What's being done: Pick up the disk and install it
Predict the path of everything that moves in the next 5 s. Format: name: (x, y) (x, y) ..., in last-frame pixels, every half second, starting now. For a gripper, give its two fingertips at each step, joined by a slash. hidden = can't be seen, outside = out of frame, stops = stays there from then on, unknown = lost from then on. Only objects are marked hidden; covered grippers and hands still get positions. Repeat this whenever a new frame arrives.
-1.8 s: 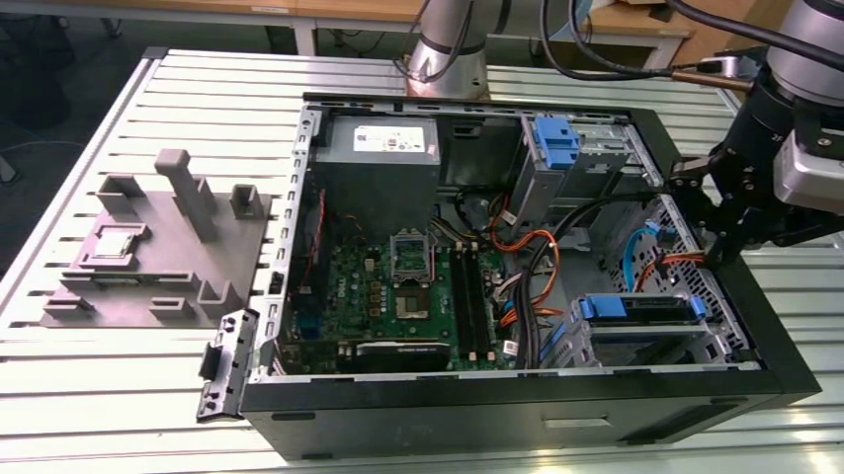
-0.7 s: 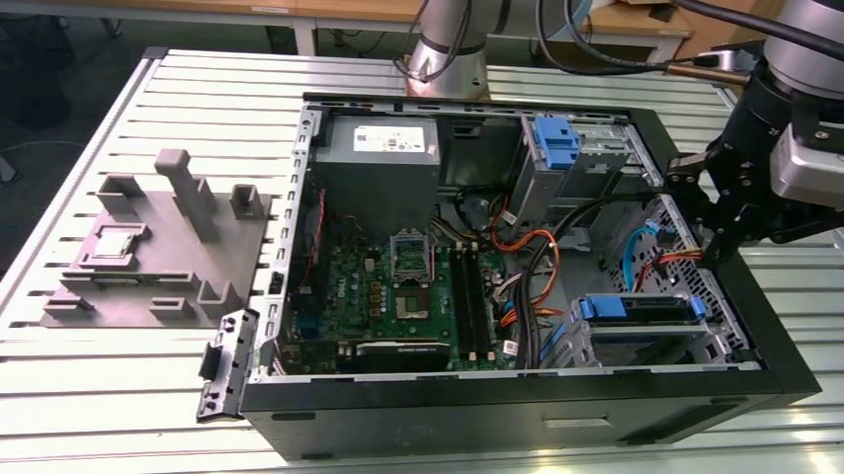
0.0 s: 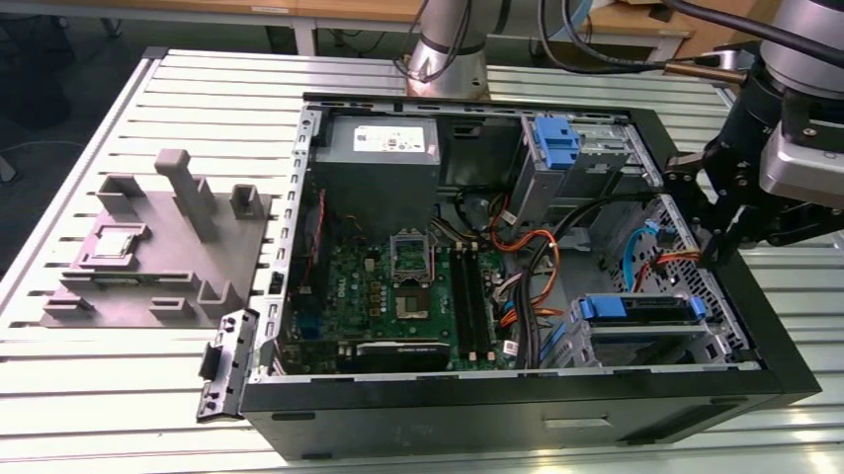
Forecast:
gripper: (711, 255)/(720, 257) (711, 258)/(720, 260) (711, 260)/(720, 264) (709, 261)/(717, 265) (709, 261)/(717, 265) (709, 261)/(717, 265) (708, 263)/(716, 266) (707, 265)/(715, 270) (704, 266)/(712, 271) stops

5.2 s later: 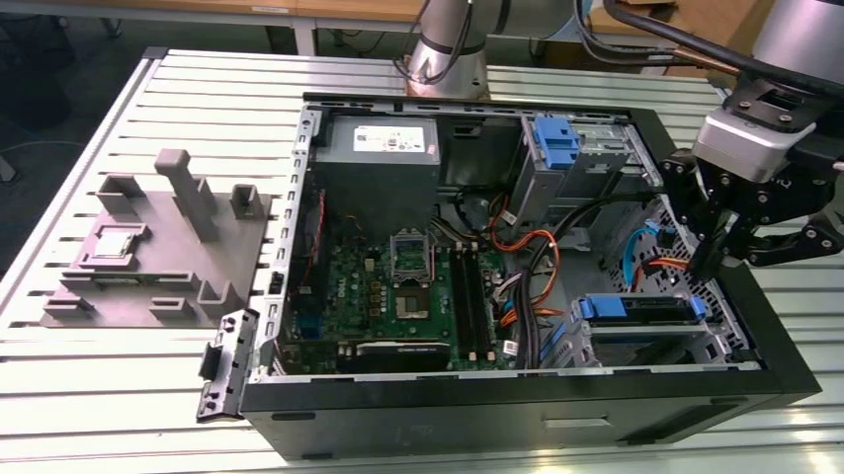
gripper: (701, 269)/(708, 273) (698, 266)/(706, 271) (695, 263)/(702, 268) (694, 266)/(701, 271) (692, 267)/(699, 273) (690, 269)/(697, 275) (688, 271)/(694, 276) (687, 272)/(693, 278) (686, 272)/(691, 278) (684, 274)/(689, 280) (681, 276)/(685, 282)

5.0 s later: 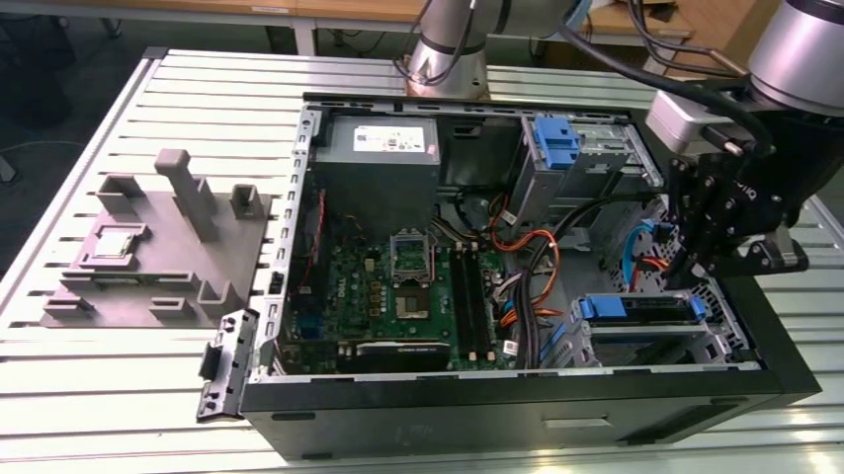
gripper: (681, 276)/(685, 282) (678, 278)/(682, 284) (676, 279)/(679, 285) (675, 278)/(678, 284) (676, 283)/(679, 289) (676, 284)/(679, 291) (675, 285)/(678, 291) (672, 286)/(675, 293) stops

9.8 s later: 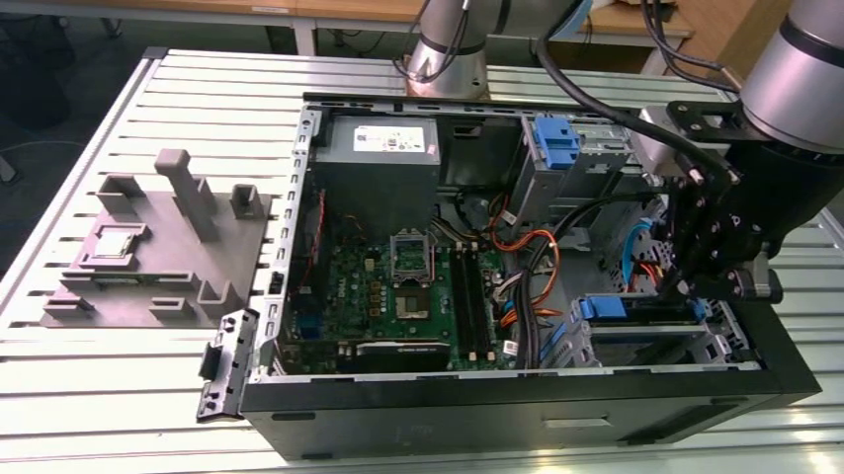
gripper: (670, 290)/(676, 302) (673, 295)/(673, 296) (673, 295)/(673, 295) (673, 295)/(673, 295) (673, 295)/(673, 295) (678, 290)/(678, 290) (684, 283)/(684, 283) (689, 277)/(689, 277) (691, 270)/(691, 270) (686, 267)/(686, 267) (680, 264)/(680, 265)

